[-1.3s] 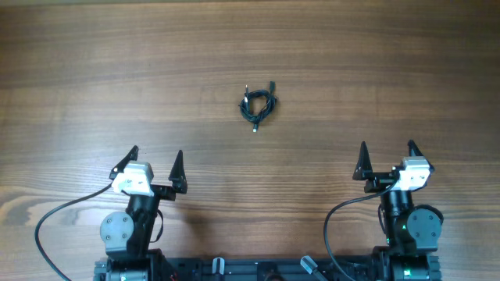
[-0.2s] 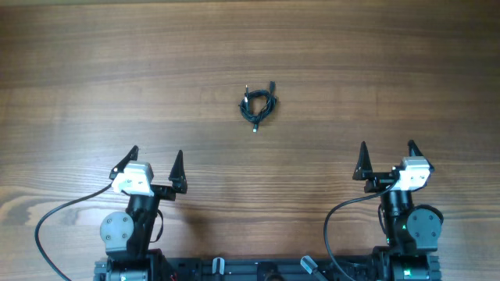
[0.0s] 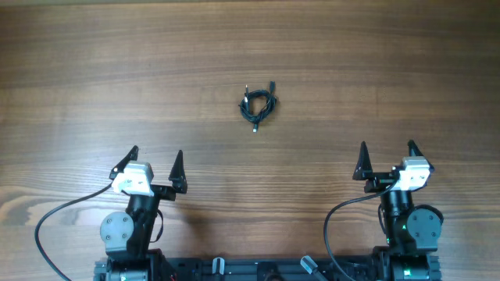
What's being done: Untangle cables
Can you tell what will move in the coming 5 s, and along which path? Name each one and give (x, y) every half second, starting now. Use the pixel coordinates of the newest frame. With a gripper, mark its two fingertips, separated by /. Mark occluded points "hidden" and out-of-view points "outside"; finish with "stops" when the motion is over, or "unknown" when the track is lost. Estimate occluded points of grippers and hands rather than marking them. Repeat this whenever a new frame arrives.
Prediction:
tangled black cable bundle: (258, 105) (258, 105) (258, 105) (258, 105) (258, 105) (258, 105) (263, 105) (271, 106) (248, 123) (244, 128) (239, 133)
robot's left gripper: (138, 148)/(179, 152) (137, 148)/(178, 151) (149, 147)/(186, 152) (175, 111)/(203, 113) (223, 89)/(258, 94) (231, 108)/(256, 102) (249, 114)/(260, 108) (256, 111)/(256, 111) (217, 125)/(237, 111) (223, 134)/(231, 128) (220, 136)/(220, 136)

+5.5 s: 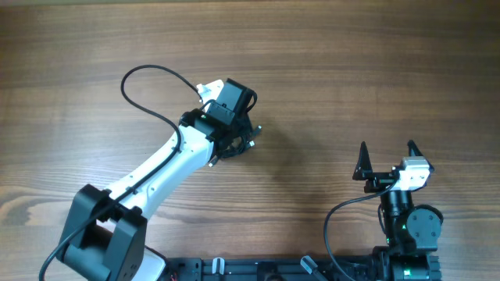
tangled black cable bundle: (234, 142) (240, 133) (244, 128) (245, 131) (246, 136) (246, 138) (254, 136) (259, 134) (263, 132) (266, 131) (268, 129)
robot's left gripper: (219, 127)/(241, 119) (242, 129)/(244, 128) (215, 95)/(241, 91) (235, 124)/(242, 128) (222, 147)/(252, 132) (225, 102)/(246, 130) (253, 124)/(254, 126) (237, 134)/(263, 127) (248, 128)/(261, 128) (255, 131)/(256, 131) (257, 130)/(257, 130)

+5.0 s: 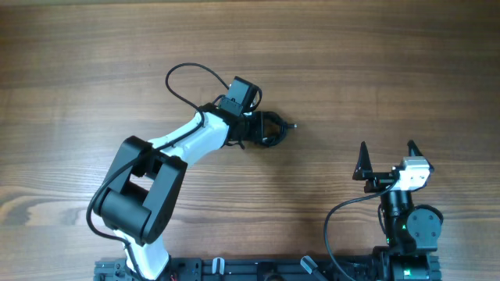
tangled black cable bundle: (268, 129) (272, 116) (266, 109) (271, 121) (275, 130) (278, 129) (281, 127) (283, 124) (284, 122) (286, 124) (294, 136)
robot's left gripper: (257, 130)/(257, 130) (259, 117)/(259, 117) (251, 112)/(251, 112) (259, 120)/(260, 120) (261, 129)/(262, 129) (259, 127)/(260, 127) (283, 123)/(283, 124) (279, 120)/(279, 120) (274, 116)/(275, 116) (274, 118)/(274, 118) (285, 127)/(285, 127)
robot's right gripper: (364, 142)/(408, 141) (344, 146)/(352, 155) (314, 147)/(328, 148) (308, 144)/(312, 143) (312, 121)/(322, 112) (286, 138)/(291, 134) (290, 134)/(290, 134) (325, 138)/(326, 138) (348, 136)/(355, 134) (365, 173)/(385, 173) (327, 169)/(347, 157)

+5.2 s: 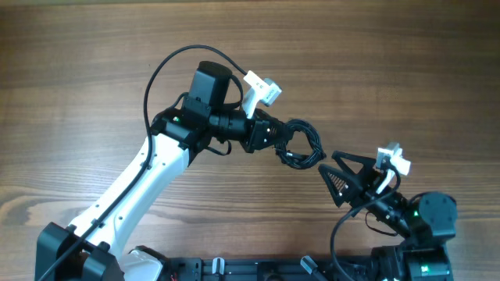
tangled black cable bundle: (300, 144) (304, 152) (312, 136) (317, 131) (310, 126) (306, 129) (304, 139) (303, 148) (302, 148) (299, 143) (285, 129)
robot's left gripper: (290, 134)/(291, 135) (293, 137)/(298, 142) (273, 130)/(305, 129) (287, 142)/(315, 132) (303, 134)/(303, 134) (286, 127)/(286, 127) (290, 132)/(291, 133) (297, 137)/(297, 137) (297, 134)/(298, 135) (290, 129)/(290, 129) (271, 116)/(272, 116)
robot's right gripper: (320, 165)/(334, 153) (311, 147)/(312, 147) (321, 135)/(321, 135) (323, 132)/(324, 133) (320, 130)/(321, 131) (311, 142)/(319, 135) (311, 140)/(319, 133) (309, 139)/(310, 139) (306, 150)/(306, 150) (300, 167)/(301, 143) (318, 129)/(330, 123)

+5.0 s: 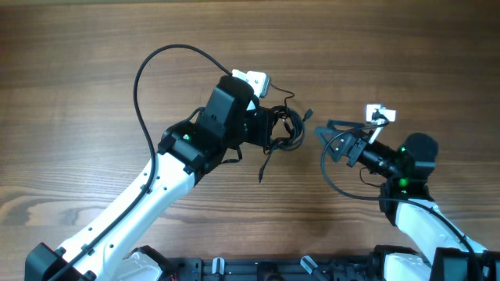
tangled black cable bundle: (285, 129) (285, 129) (285, 129) (286, 127) (286, 123) (285, 119) (287, 117) (291, 115) (296, 114) (303, 113) (292, 113)
robot's left gripper: (271, 116)/(272, 116) (271, 116)/(272, 116) (271, 116)/(272, 116) (272, 115)/(272, 115) (272, 115)/(272, 115) (274, 110)/(274, 110) (270, 105)/(270, 105) (272, 106)/(273, 106) (291, 110)/(291, 110) (297, 110)/(297, 110) (284, 106)/(284, 106)
robot's right gripper: (318, 129)/(330, 123) (342, 124)/(352, 121) (341, 129)/(348, 125) (351, 120)/(364, 129) (367, 114)/(384, 127) (336, 140)/(352, 151) (341, 150)/(360, 161) (334, 152)/(341, 151) (304, 143)/(309, 141) (290, 139)/(294, 139) (291, 139)/(291, 139)

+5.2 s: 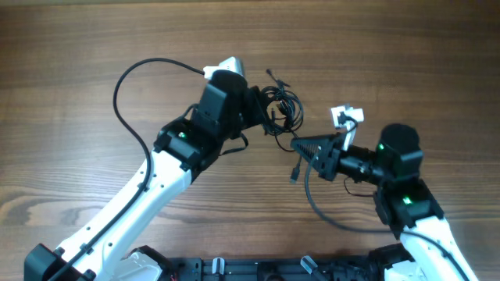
tangled black cable bundle: (283, 113) (287, 116) (298, 119) (300, 119) (295, 114) (290, 109) (292, 107) (294, 106) (296, 104) (290, 99) (281, 95)
robot's left gripper: (263, 98)/(264, 97) (267, 95)/(267, 95) (274, 94)/(274, 94) (304, 112)/(304, 112) (287, 102)/(287, 102) (277, 92)/(278, 92) (297, 102)/(297, 102) (303, 103)/(303, 103) (271, 90)/(271, 90) (250, 70)/(250, 70) (270, 87)/(270, 87)
robot's right gripper: (292, 143)/(293, 143) (321, 151)/(323, 152) (304, 135)/(321, 131) (303, 125)/(308, 124) (311, 140)/(312, 140) (316, 129)/(322, 129) (292, 123)/(294, 125) (290, 116)/(291, 117) (312, 116)/(312, 116) (311, 134)/(312, 132) (315, 125)/(327, 126)

